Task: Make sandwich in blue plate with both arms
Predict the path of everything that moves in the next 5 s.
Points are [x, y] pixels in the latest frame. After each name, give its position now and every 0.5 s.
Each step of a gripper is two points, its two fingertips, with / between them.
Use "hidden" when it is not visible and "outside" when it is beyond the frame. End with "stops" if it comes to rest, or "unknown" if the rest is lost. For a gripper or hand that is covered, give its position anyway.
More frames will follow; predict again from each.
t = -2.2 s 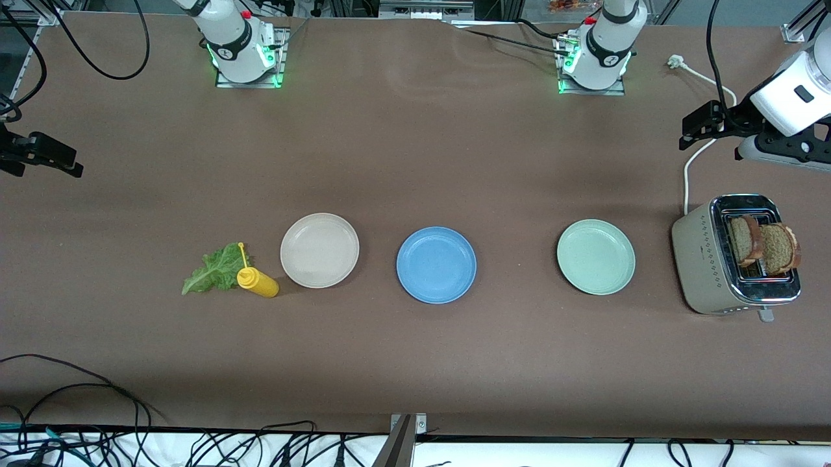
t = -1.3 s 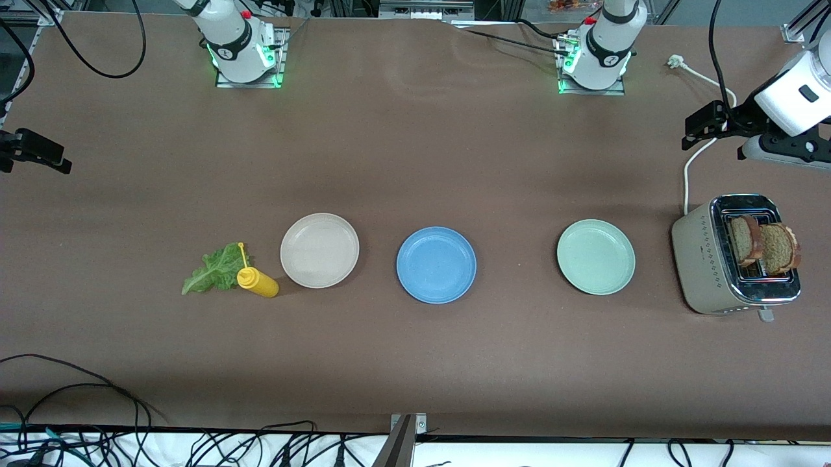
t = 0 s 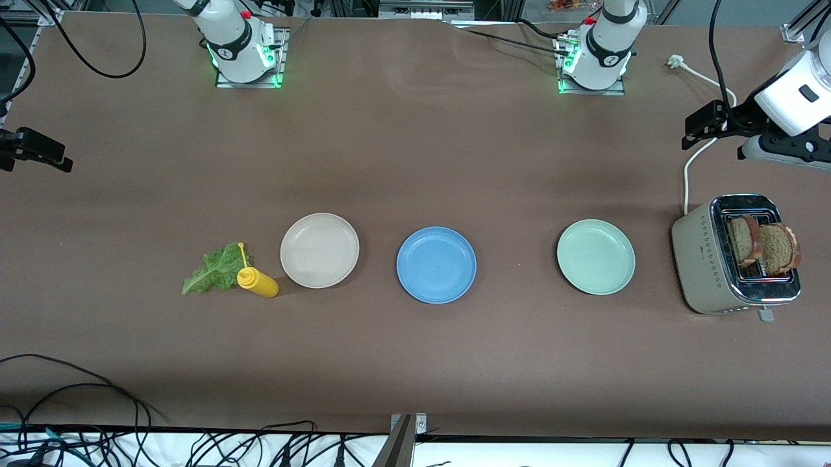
robot's right gripper: [14, 166]/[68, 167] [14, 166]/[68, 167] [15, 166]/[68, 167] [15, 166]/[68, 167] [15, 166]/[69, 167] [15, 166]/[69, 167] [19, 167]/[72, 167] [48, 174]/[102, 170] [50, 174]/[103, 170] [53, 174]/[105, 171] [61, 187]/[111, 183]

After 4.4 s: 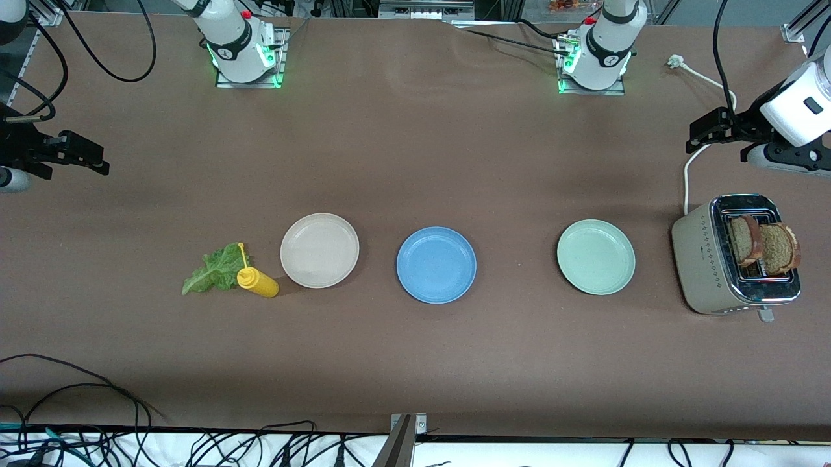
robot's left gripper: [689, 148]/[739, 156] [689, 148]/[739, 156] [689, 148]/[739, 156] [689, 148]/[739, 156] [689, 148]/[740, 156] [690, 148]/[740, 156] [693, 150]/[743, 158] [705, 176]/[753, 181] [741, 205]/[786, 204] [760, 229]/[809, 233] [753, 242]/[798, 247]
robot's right gripper: [52, 174]/[105, 170] [58, 182]/[109, 179] [65, 194]/[115, 191] [83, 223]/[130, 219] [119, 246]/[160, 244] [147, 263]/[185, 261] [169, 274]/[205, 271] [180, 281]/[215, 278] stops

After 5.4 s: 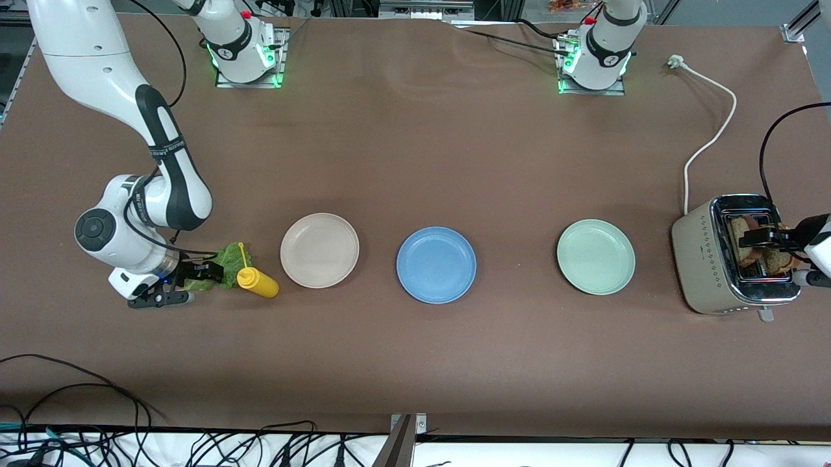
green lettuce leaf: [218, 269] [218, 269] [218, 269] [218, 269] [218, 269] [218, 269] [218, 269] [218, 269] [226, 264] [233, 260] [232, 253]
slice of bread: [745, 241] [745, 241] [748, 241] [747, 237] [742, 230] [626, 216] [508, 196] [449, 221] [441, 235] [436, 248] [438, 259]
robot's left gripper: [742, 242]/[780, 247] [740, 239]/[749, 240] [745, 238]/[751, 238] [767, 230]/[771, 230] [757, 220]/[762, 221] [645, 204]/[649, 207] [512, 188]/[516, 190] [460, 220]/[462, 222] [441, 234]/[443, 235] [449, 245]/[451, 247] [449, 256]/[451, 257]
robot's right gripper: [182, 284]/[217, 280] [182, 284]/[217, 280] [177, 283]/[212, 280] [158, 265]/[196, 261] [149, 256]/[188, 252] [149, 256]/[188, 252] [159, 267]/[196, 263] [171, 282]/[207, 279] [184, 289]/[218, 286] [198, 292]/[220, 289] [208, 288]/[208, 288]

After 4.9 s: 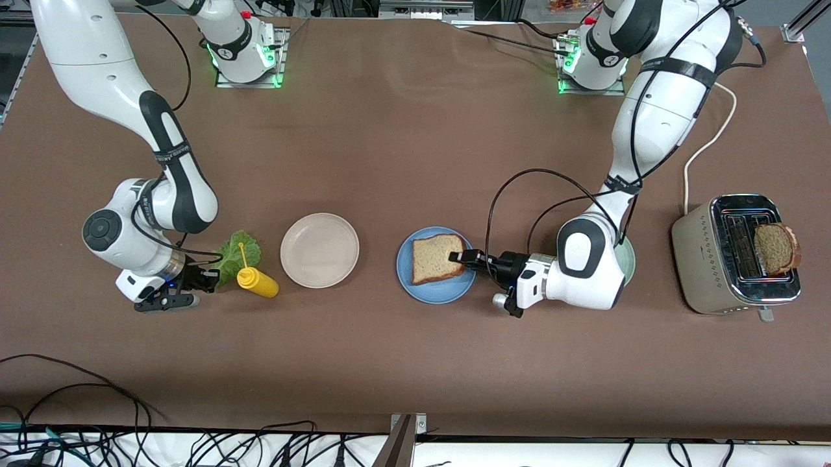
green lettuce leaf: [234, 256] [223, 241] [213, 222] [219, 203] [281, 200] [363, 217] [416, 239] [441, 253] stops
robot's left gripper: [450, 255]/[451, 256] [452, 258]/[461, 266] [483, 264]/[501, 283] [534, 264]/[559, 287] [584, 249]/[624, 270] [632, 199]/[684, 217] [669, 144]/[724, 156] [662, 140]/[716, 153] [660, 140]/[714, 153] [663, 141]/[716, 152] [667, 142]/[720, 152]
robot's right gripper: [208, 290]/[210, 289] [199, 278]/[199, 278] [191, 263]/[192, 263] [199, 246]/[200, 246] [265, 242]/[265, 242] [332, 256]/[332, 256] [380, 272]/[381, 272] [416, 284]/[416, 285] [426, 284]/[427, 285] [433, 280]/[434, 281] [414, 278]/[435, 292]

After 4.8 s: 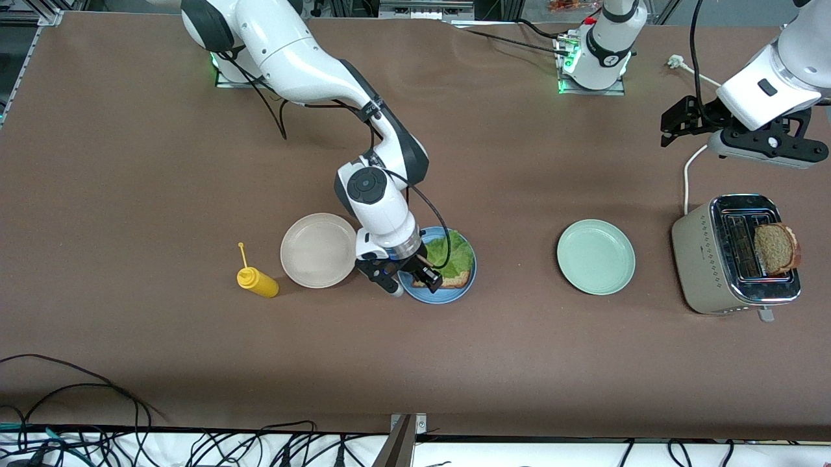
robot's right gripper: [420, 280]/[434, 290] [381, 282]/[414, 294] [287, 284]/[327, 282] [230, 271]/[262, 244] [195, 271]/[213, 236] [206, 281]/[215, 245] [226, 288]/[234, 252] [244, 291]/[251, 256] [254, 297]/[262, 263] [261, 299]/[268, 272] [270, 294]/[273, 281]

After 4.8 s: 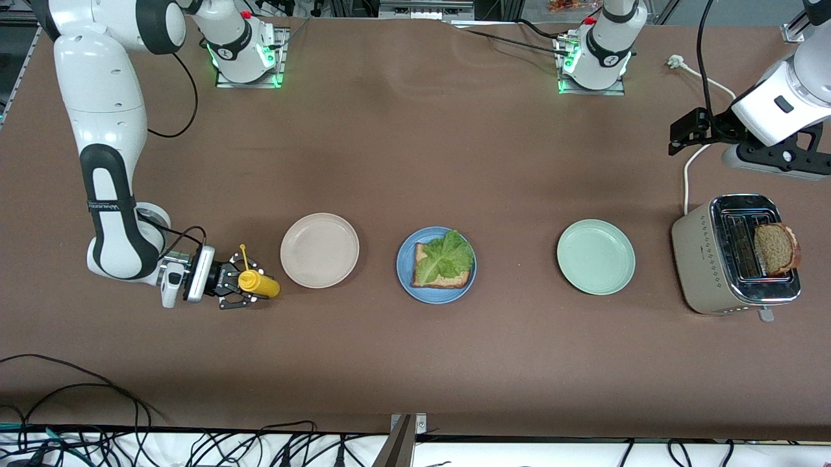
yellow mustard bottle: [258, 283] [259, 288] [250, 293] [265, 291] [303, 276] [329, 242] [354, 233] [350, 236] [342, 241] [331, 249] [307, 285]
robot's right gripper: [268, 297]/[272, 278] [272, 295]/[274, 289] [254, 296]/[256, 291] [258, 289]/[260, 285] [278, 273]/[281, 268] [311, 239]/[313, 235] [332, 229]/[333, 225] [335, 233]/[336, 229] [336, 234]/[338, 230] [316, 249]/[319, 245] [298, 273]/[301, 269]

